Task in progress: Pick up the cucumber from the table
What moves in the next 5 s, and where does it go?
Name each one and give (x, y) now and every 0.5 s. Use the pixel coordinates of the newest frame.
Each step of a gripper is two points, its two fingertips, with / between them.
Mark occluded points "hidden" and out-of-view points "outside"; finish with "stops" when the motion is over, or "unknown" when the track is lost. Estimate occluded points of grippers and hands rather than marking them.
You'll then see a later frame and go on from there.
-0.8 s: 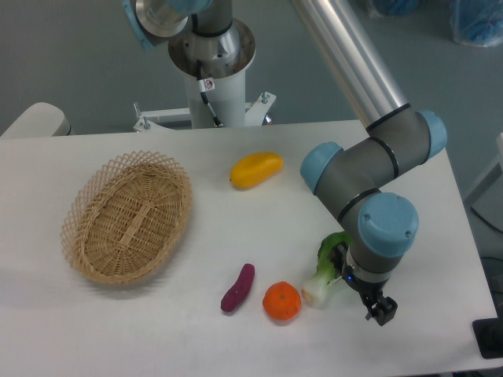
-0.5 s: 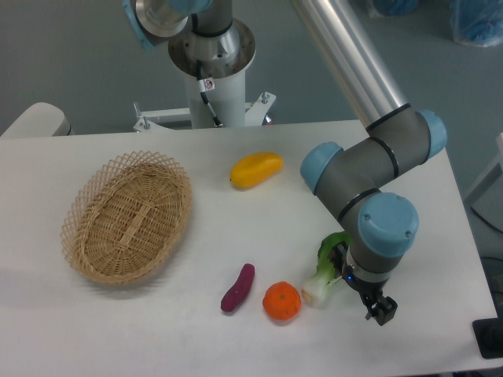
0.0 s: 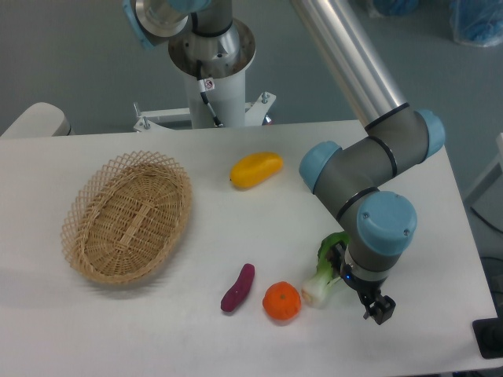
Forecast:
dark green cucumber: hidden (347, 178) (347, 178) (347, 178) (347, 178) (347, 178) (349, 182) (354, 188) (359, 195) (359, 222) (356, 250)
gripper: (367, 313)/(338, 276) (373, 280)/(344, 245) (399, 242)/(378, 206) (397, 225)/(378, 189) (393, 201)/(378, 166) (381, 189)/(367, 155) (370, 188)/(358, 159) (366, 182)/(361, 172) (375, 188)/(371, 179) (390, 216)/(384, 207) (378, 259)/(369, 250)

